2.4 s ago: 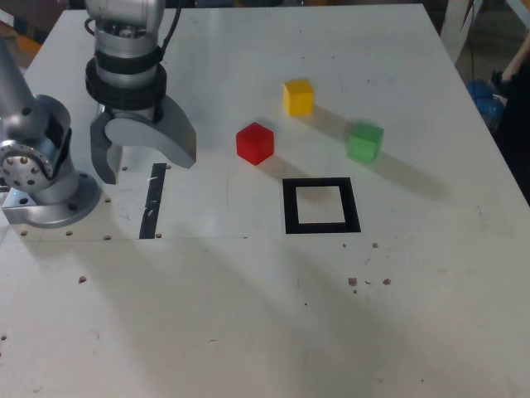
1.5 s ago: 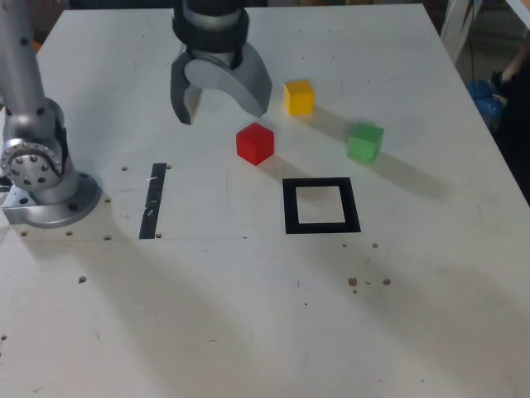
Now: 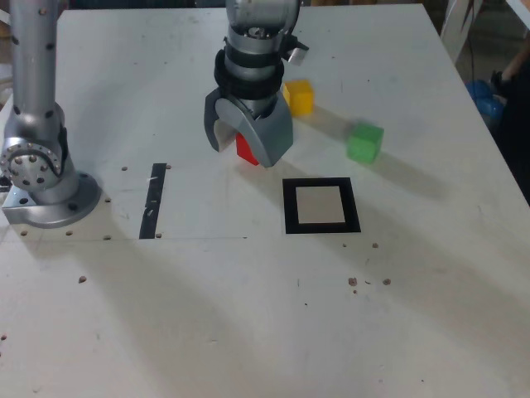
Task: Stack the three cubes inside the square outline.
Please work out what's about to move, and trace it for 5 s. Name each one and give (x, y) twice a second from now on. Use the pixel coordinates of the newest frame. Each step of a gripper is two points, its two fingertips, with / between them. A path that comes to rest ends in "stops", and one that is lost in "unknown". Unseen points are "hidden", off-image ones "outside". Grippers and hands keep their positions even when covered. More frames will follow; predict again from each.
red cube: (255, 143) (254, 143) (247, 135) (265, 137) (298, 173) (309, 187) (320, 192) (325, 196) stops
gripper: (268, 170)/(235, 149) (256, 157)/(241, 148) (246, 146)/(235, 140) (269, 149)/(256, 145) (300, 186)/(287, 185) (314, 201)/(297, 199) (329, 206)/(308, 203) (370, 211)/(303, 195) (328, 95)/(255, 83) (316, 47)/(257, 46) (321, 89)/(272, 85)

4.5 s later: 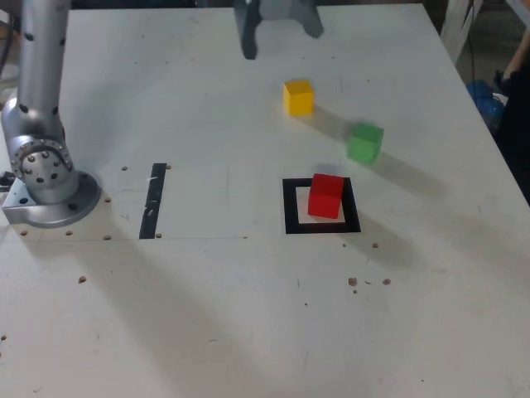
yellow cube: (298, 98) (298, 98) (302, 98) (301, 95) (294, 86) (297, 109) (312, 150) (321, 167) (324, 170) stops
gripper: (316, 47)/(257, 46) (321, 89)/(272, 85) (316, 102)/(285, 100) (312, 106)/(294, 105) (304, 97)/(289, 96) (303, 101)/(285, 98) (325, 167)/(305, 164) (328, 175)/(309, 171) (331, 178)/(312, 174) (350, 183)/(315, 176) (382, 189)/(310, 172)

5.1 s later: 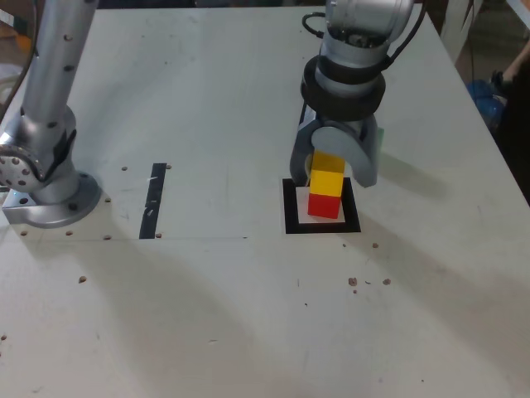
green cube: (365, 143) (365, 143) (365, 143) (365, 143) (367, 144) (362, 129) (323, 92) (315, 117) (317, 132) (319, 141) (322, 146)
gripper: (382, 188)/(310, 172) (387, 127)/(316, 105) (403, 145)/(342, 119) (379, 145)/(353, 134) (370, 151)/(359, 146) (362, 140)/(357, 137) (314, 90)/(310, 88) (313, 124)/(308, 123) (308, 151)/(304, 150) (316, 150)/(305, 147) (330, 162)/(316, 158)

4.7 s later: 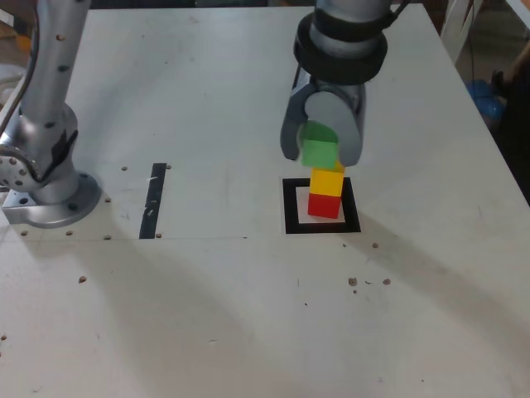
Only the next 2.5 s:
gripper: (323, 154)/(309, 151) (345, 166)/(315, 160) (384, 170)/(308, 152) (361, 124)/(278, 107) (253, 119)/(173, 108) (176, 188)/(102, 169)

